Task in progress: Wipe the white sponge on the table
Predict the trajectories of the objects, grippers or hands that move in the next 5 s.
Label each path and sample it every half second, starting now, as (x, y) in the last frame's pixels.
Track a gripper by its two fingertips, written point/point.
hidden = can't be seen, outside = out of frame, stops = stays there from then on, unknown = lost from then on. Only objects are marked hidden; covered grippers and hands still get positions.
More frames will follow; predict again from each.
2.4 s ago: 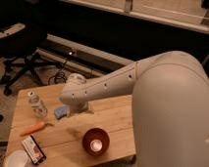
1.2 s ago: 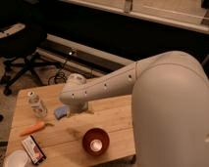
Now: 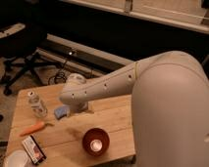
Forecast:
blue sponge: (64, 112) (64, 112) (64, 112) (64, 112) (66, 112) (66, 112) (66, 112) (67, 112) (69, 107) (68, 102) (72, 97)
robot's right gripper: (69, 115)/(92, 111) (64, 110)/(85, 102) (62, 108)/(81, 99) (62, 108)/(80, 99) (67, 108)/(76, 103) (69, 108)/(74, 106) (70, 108)/(74, 106) (71, 107)/(75, 105) (73, 103)/(77, 101) (71, 97)/(75, 95) (74, 94)/(78, 91)

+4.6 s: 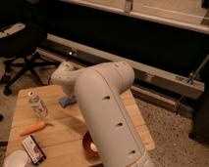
blue sponge: (68, 101) (73, 96) (80, 96) (88, 95) (91, 100) (92, 107) (87, 113) (78, 118) (69, 117) (63, 110) (64, 102)
robot's right gripper: (71, 96)/(75, 94) (75, 93)/(79, 91) (82, 92)/(86, 89) (90, 92)/(94, 90) (97, 94)/(101, 92) (96, 102)/(100, 100) (93, 109)/(96, 106) (80, 113)/(84, 109) (71, 111)/(75, 108) (65, 104)/(69, 101) (66, 97)/(70, 94)

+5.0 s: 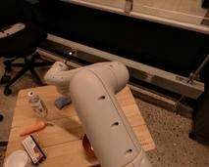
blue sponge: (64, 102) (69, 96) (77, 95) (85, 94) (92, 96) (95, 102) (95, 109) (87, 116) (78, 116) (68, 117) (62, 114)
robot's right gripper: (66, 97)/(70, 94) (72, 92)/(75, 89) (80, 89)/(83, 87) (88, 89)/(92, 87) (95, 92)/(99, 90) (98, 98)/(102, 96) (98, 103)/(101, 100) (91, 110)/(94, 107) (82, 112)/(85, 109) (71, 112)/(74, 108) (63, 109)/(66, 105)

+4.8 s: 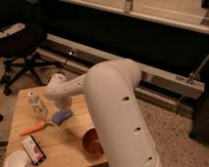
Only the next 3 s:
blue sponge: (62, 117) (63, 109) (63, 101) (73, 97) (83, 93) (91, 92) (96, 96)
robot's right gripper: (65, 111)/(68, 107) (63, 104)/(66, 100) (66, 96)/(69, 93) (75, 90)/(78, 87) (85, 87)/(88, 84) (94, 88)/(98, 85) (99, 90)/(103, 88)

